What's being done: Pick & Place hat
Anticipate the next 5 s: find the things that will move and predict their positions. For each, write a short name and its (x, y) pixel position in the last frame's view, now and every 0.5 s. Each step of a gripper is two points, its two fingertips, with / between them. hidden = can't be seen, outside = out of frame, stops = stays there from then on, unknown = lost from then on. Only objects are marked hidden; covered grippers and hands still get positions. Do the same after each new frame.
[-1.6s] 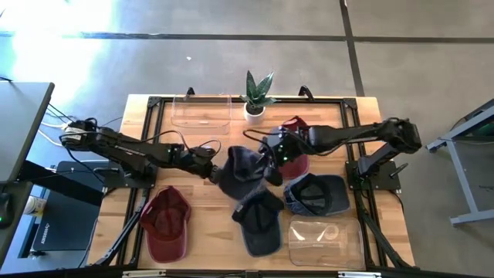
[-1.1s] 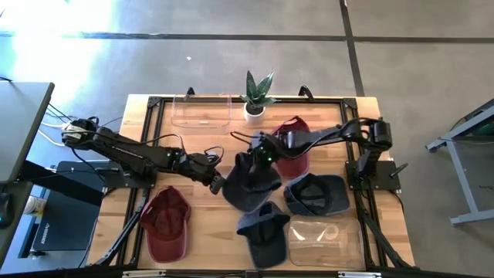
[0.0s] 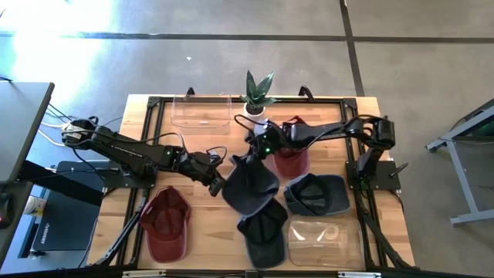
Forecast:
blue denim cap: (250, 185) (247, 184) (243, 183) (241, 181) (241, 181) (240, 182) (240, 183) (241, 183) (242, 181) (248, 176) (243, 174)
dark blue denim cap: (263, 233) (263, 233) (263, 233) (262, 232) (262, 232) (262, 232) (262, 232) (262, 232) (262, 232) (263, 227) (265, 222)
robot's left gripper: (230, 186)/(230, 186) (229, 185)/(229, 185) (222, 176)/(222, 176) (217, 178)/(217, 178) (219, 177)/(219, 177) (220, 174)/(221, 174) (219, 172)/(220, 172) (220, 173)/(220, 173) (221, 174)/(221, 174) (218, 149)/(220, 153) (216, 136)/(215, 144)
robot's right gripper: (241, 162)/(241, 161) (257, 174)/(258, 168) (263, 160)/(265, 153) (280, 163)/(272, 153) (270, 170)/(264, 164) (266, 176)/(266, 175) (267, 179)/(267, 178) (271, 184)/(265, 177) (262, 178)/(260, 176) (258, 164)/(257, 163) (249, 160)/(248, 158)

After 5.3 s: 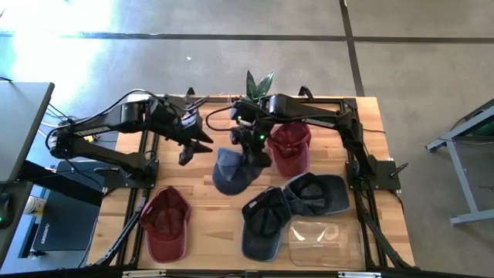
blue denim cap: (235, 171) (243, 174) (242, 177) (241, 180) (237, 179) (236, 183) (231, 168) (224, 147) (219, 134) (214, 130) (221, 128)
robot's left gripper: (214, 144)/(213, 152) (231, 153)/(231, 167) (238, 157)/(238, 171) (223, 165)/(224, 177) (234, 159)/(233, 172) (243, 168)/(241, 180) (236, 177)/(236, 178) (223, 141)/(223, 142) (217, 125)/(217, 125) (212, 114)/(212, 114) (221, 134)/(221, 134)
robot's right gripper: (243, 166)/(243, 165) (246, 169)/(245, 168) (248, 170)/(247, 169) (247, 172)/(246, 171) (243, 174)/(243, 173) (241, 173)/(240, 171) (247, 169)/(246, 162) (268, 146)/(266, 135) (253, 119)/(251, 105) (223, 115)/(223, 100) (256, 128)/(257, 114)

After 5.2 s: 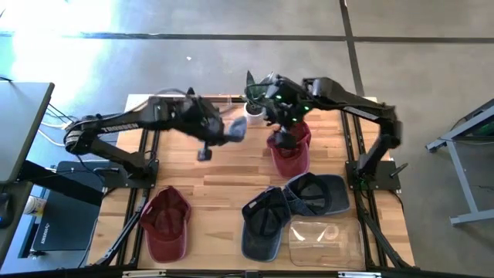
blue denim cap: (229, 128) (228, 153) (228, 156) (227, 175) (225, 179) (223, 179) (223, 177) (224, 172) (224, 167) (223, 166) (221, 165)
robot's left gripper: (228, 141)/(228, 141) (241, 153)/(241, 153) (237, 162)/(237, 162) (228, 188)/(228, 197) (207, 176)/(211, 183) (215, 171)/(217, 177) (215, 184)/(216, 186) (216, 171)/(217, 171) (208, 172)/(212, 176) (205, 180)/(209, 185) (208, 186)/(208, 186)
robot's right gripper: (270, 140)/(269, 126) (286, 152)/(284, 138) (278, 148)/(278, 135) (270, 160)/(270, 148) (261, 171)/(262, 160) (256, 173)/(257, 163) (253, 168)/(255, 158) (254, 167)/(255, 156) (255, 168)/(255, 156) (244, 186)/(244, 177) (231, 177)/(232, 176)

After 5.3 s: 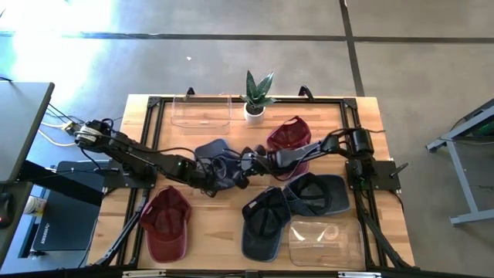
blue denim cap: (220, 164) (222, 163) (223, 162) (226, 164) (228, 166) (227, 167) (226, 167) (226, 167) (221, 163) (208, 155) (217, 104)
robot's left gripper: (209, 183)/(209, 183) (215, 181)/(215, 181) (225, 176)/(225, 176) (225, 184)/(225, 184) (232, 176)/(232, 176) (231, 178)/(231, 178) (226, 172)/(226, 172) (203, 180)/(203, 180) (198, 176)/(198, 176) (187, 154)/(187, 154) (185, 152)/(185, 152)
robot's right gripper: (238, 164)/(238, 164) (247, 161)/(247, 161) (239, 175)/(240, 174) (249, 176)/(249, 176) (245, 176)/(245, 176) (252, 175)/(252, 175) (244, 180)/(244, 179) (244, 189)/(242, 183) (236, 186)/(236, 185) (209, 143)/(209, 143) (210, 88)/(210, 88)

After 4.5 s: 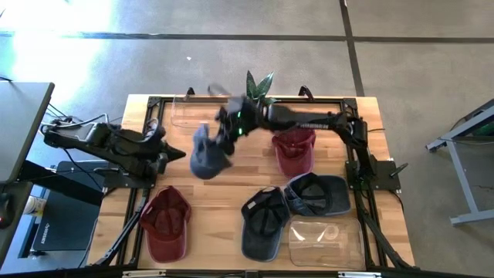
blue denim cap: (208, 155) (217, 104) (215, 93) (209, 98) (209, 103) (210, 107) (211, 107) (211, 106) (211, 105) (214, 105) (218, 106)
robot's left gripper: (187, 154)/(187, 154) (185, 152)/(185, 152) (185, 152)/(185, 152) (185, 151)/(185, 151) (185, 151)/(185, 151) (185, 149)/(185, 149) (195, 151)/(195, 151) (207, 131)/(207, 131) (227, 118)/(227, 118) (213, 129)/(213, 129) (223, 127)/(223, 127)
robot's right gripper: (209, 143)/(209, 143) (210, 88)/(210, 88) (212, 83)/(212, 83) (205, 92)/(205, 92) (204, 97)/(204, 97) (209, 101)/(209, 101) (214, 98)/(218, 93) (260, 118)/(261, 111) (288, 114)/(290, 108) stops

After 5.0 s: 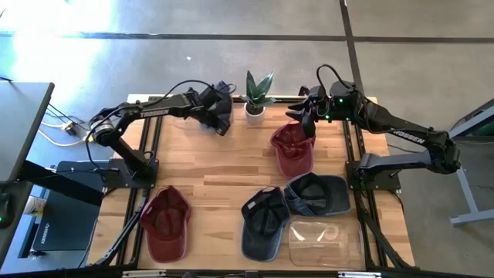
blue denim cap: (218, 106) (220, 117) (220, 117) (219, 120) (218, 122) (218, 123) (216, 124) (214, 125) (211, 124) (206, 120) (207, 119)
robot's left gripper: (223, 127)/(223, 127) (222, 101)/(222, 101) (230, 92)/(230, 92) (226, 107)/(226, 107) (231, 112)/(231, 112) (223, 105)/(223, 105) (224, 131)/(224, 131) (221, 133)/(221, 133) (211, 134)/(211, 134) (208, 127)/(208, 127) (212, 137)/(212, 137)
robot's right gripper: (285, 113)/(287, 108) (286, 113)/(288, 107) (286, 112)/(288, 107) (285, 103)/(287, 99) stops

